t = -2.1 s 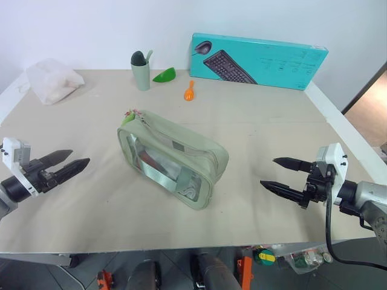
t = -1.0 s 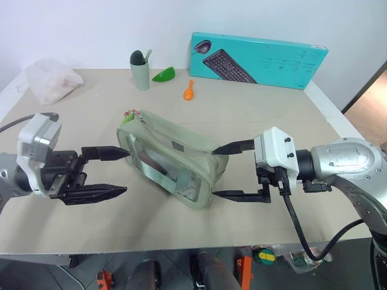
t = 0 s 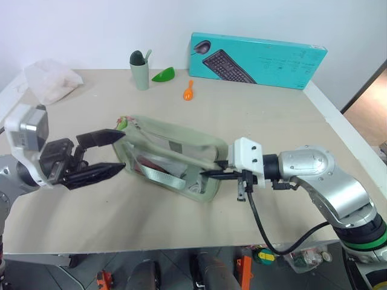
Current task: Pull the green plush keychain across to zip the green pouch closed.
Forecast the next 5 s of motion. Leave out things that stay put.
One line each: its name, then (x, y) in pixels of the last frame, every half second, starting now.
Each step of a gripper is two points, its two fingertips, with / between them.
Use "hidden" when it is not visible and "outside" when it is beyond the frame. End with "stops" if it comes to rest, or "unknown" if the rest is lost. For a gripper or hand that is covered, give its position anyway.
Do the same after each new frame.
green pouch: (171, 158) (176, 156) (180, 156) (182, 156) (182, 157) (183, 158) (182, 158) (181, 159) (181, 159) (180, 157) (178, 158)
green plush keychain: (122, 124) (122, 137) (124, 141) (125, 140) (125, 141) (126, 143) (125, 143) (124, 144) (125, 143) (124, 109) (160, 121)
left gripper: (126, 134)/(126, 164) (116, 115)/(115, 143) (119, 110)/(116, 138) (136, 118)/(131, 147) (118, 121)/(116, 143) (99, 123)/(101, 139) (97, 130)/(102, 141) (111, 141)/(119, 146) (121, 144)/(123, 147) (120, 106)/(122, 109) (150, 110)/(153, 114)
right gripper: (213, 163)/(200, 173) (213, 149)/(212, 167) (219, 143)/(224, 167) (240, 142)/(240, 167) (237, 146)/(235, 163) (235, 150)/(230, 160) (232, 151)/(227, 159) (232, 152)/(226, 159) (231, 152)/(226, 159) stops

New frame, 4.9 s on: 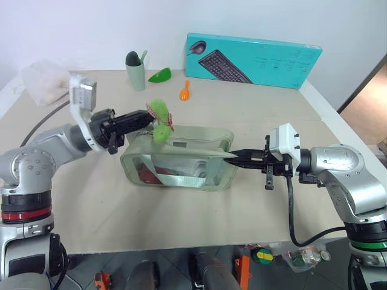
green pouch: (178, 158) (178, 158) (178, 158) (178, 158) (179, 158) (183, 160) (188, 162) (191, 163) (192, 162) stops
green plush keychain: (160, 120) (157, 125) (157, 125) (158, 124) (159, 123) (163, 127) (168, 132) (175, 132) (196, 120) (218, 109) (247, 122)
left gripper: (152, 112)/(155, 117) (145, 101)/(147, 106) (110, 129)/(111, 137) (125, 146)/(127, 151) (138, 154)/(140, 156) (142, 159)/(144, 161) (146, 164)/(148, 166) (148, 167)/(150, 168) (149, 166)/(151, 167) stops
right gripper: (229, 152)/(223, 159) (228, 152)/(223, 159) (227, 151)/(223, 158) (227, 151)/(222, 160) (227, 152)/(221, 163) (199, 134)/(196, 158) (171, 115)/(171, 152) (161, 108)/(162, 149) (187, 105)/(185, 133) (212, 103)/(209, 116) (242, 120)/(238, 126)

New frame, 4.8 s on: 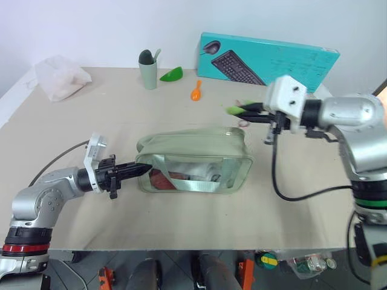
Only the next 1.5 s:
green plush keychain: (242, 109) (254, 142) (259, 161) (252, 163)
left gripper: (151, 164)/(152, 166) (152, 163)/(154, 165) (152, 161)/(154, 162) (150, 156)/(154, 158)
right gripper: (238, 107)/(232, 114) (249, 139)/(246, 145) (258, 151)/(253, 161) (266, 135)/(253, 158)

